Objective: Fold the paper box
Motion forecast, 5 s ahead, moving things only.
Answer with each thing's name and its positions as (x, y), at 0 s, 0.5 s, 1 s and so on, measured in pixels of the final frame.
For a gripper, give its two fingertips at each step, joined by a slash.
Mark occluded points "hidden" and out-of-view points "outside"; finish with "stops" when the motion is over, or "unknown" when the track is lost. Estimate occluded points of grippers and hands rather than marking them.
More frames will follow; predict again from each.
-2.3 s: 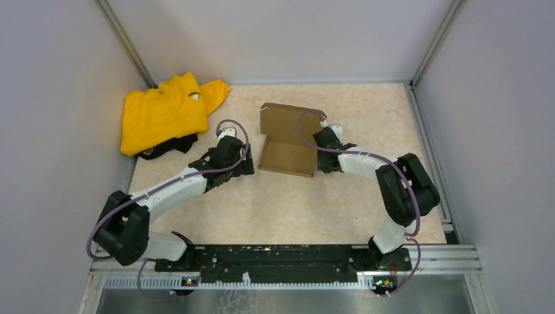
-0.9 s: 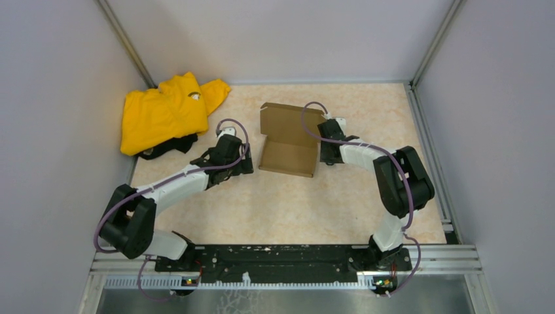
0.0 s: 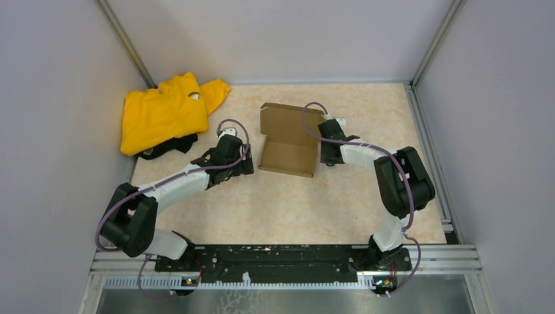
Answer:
small dark ring: (330, 162) (330, 163) (333, 164) (340, 163) (347, 163) (350, 162) (350, 162) (350, 162) (350, 162) (350, 162) hidden
robot's right gripper: (327, 159)/(336, 160) (328, 161)/(336, 161) (328, 161)/(336, 161) (327, 158)/(335, 158) (326, 152)/(335, 152) (328, 151)/(350, 153) (338, 159)/(362, 163) (342, 160)/(359, 164) stops

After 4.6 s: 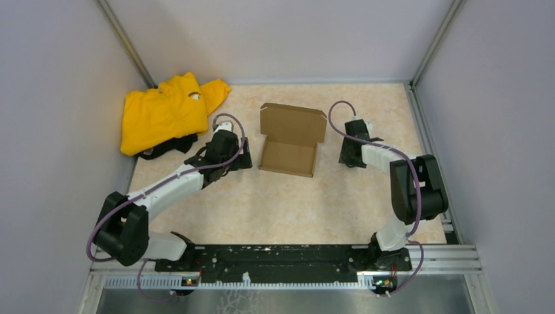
robot's right gripper: (345, 162)/(357, 164) (346, 161)/(356, 163) (346, 158)/(353, 159) (344, 153)/(352, 154) (344, 152)/(351, 154) (342, 153)/(349, 154) (338, 157)/(343, 158) (331, 152)/(346, 153) (330, 140)/(344, 141) (330, 138)/(342, 139) (330, 136)/(341, 137)

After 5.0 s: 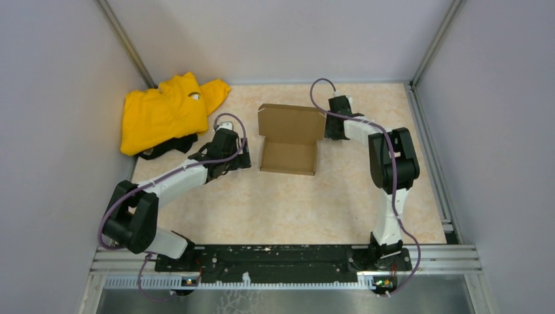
small dark ring: hidden hidden hidden hidden hidden (334, 117) (336, 121) (338, 128) (339, 154) (337, 174) (337, 174)
robot's left gripper: (225, 163)/(247, 160) (225, 163)/(247, 160) (225, 163)/(247, 160) (226, 163)/(248, 160) (226, 161)/(249, 158) (228, 161)/(250, 158) (229, 159)/(251, 157) (231, 157)/(253, 154) (234, 161)/(257, 159) (242, 182)/(263, 183) (243, 186)/(264, 187)
robot's right gripper: (330, 136)/(341, 137) (332, 136)/(339, 137) (332, 136)/(339, 137) (334, 141)/(341, 142) (328, 129)/(345, 131) (325, 114)/(340, 116) (329, 111)/(339, 112) (336, 124)/(343, 125) (335, 152)/(343, 153) (329, 174)/(337, 174) (316, 181)/(326, 180)

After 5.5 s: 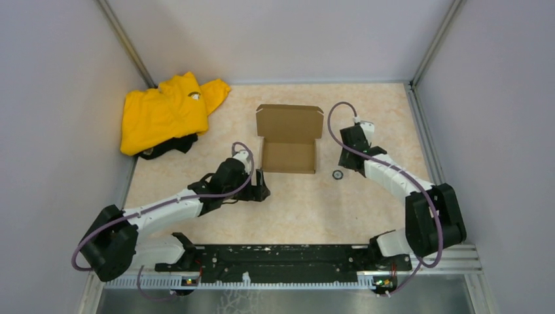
small dark ring: (337, 174) (334, 180) (331, 185) (326, 190) (323, 193) (323, 193) (323, 193) (323, 194) (320, 197) (318, 201) (319, 202)
robot's left gripper: (250, 190)/(269, 193) (253, 190)/(272, 193) (254, 191)/(274, 193) (255, 191)/(274, 193) (255, 190)/(274, 193) (269, 189)/(283, 202) (270, 194)/(280, 204) (270, 193)/(281, 203) (269, 194)/(280, 203) (270, 194)/(281, 203) (274, 196)/(283, 204)
robot's right gripper: (346, 161)/(355, 164) (342, 168)/(348, 170) (328, 179)/(334, 180) (313, 186)/(320, 186) (329, 183)/(337, 184) (332, 192)/(339, 193) (330, 195)/(337, 196) (333, 190)/(339, 191) (321, 190)/(325, 190) (313, 194)/(318, 194) (326, 200)/(331, 200)

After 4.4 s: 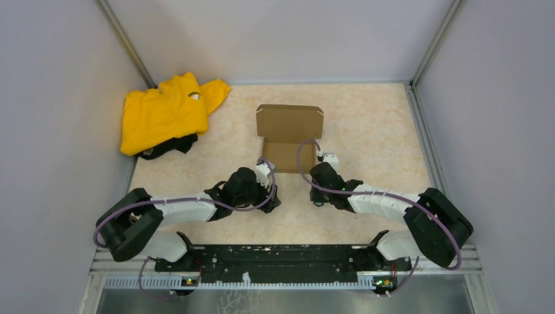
small dark ring: (318, 201) (319, 202) (315, 202) (303, 201) (299, 202) (297, 205) (297, 205) (297, 205) hidden hidden hidden
robot's left gripper: (269, 194)/(281, 203) (274, 196)/(282, 204) (275, 194)/(284, 202) (268, 191)/(279, 198) (260, 189)/(272, 194) (260, 190)/(272, 195) (268, 192)/(275, 194) (274, 192)/(277, 193) (280, 192)/(282, 193) (283, 193)/(286, 194) (287, 193)/(289, 194)
robot's right gripper: (311, 193)/(315, 193) (325, 197)/(329, 197) (327, 203)/(331, 203) (311, 197)/(315, 197) (294, 197)/(299, 196) (312, 205)/(318, 204) (299, 210)/(309, 207) (297, 209)/(307, 205) (293, 208)/(301, 204) stops

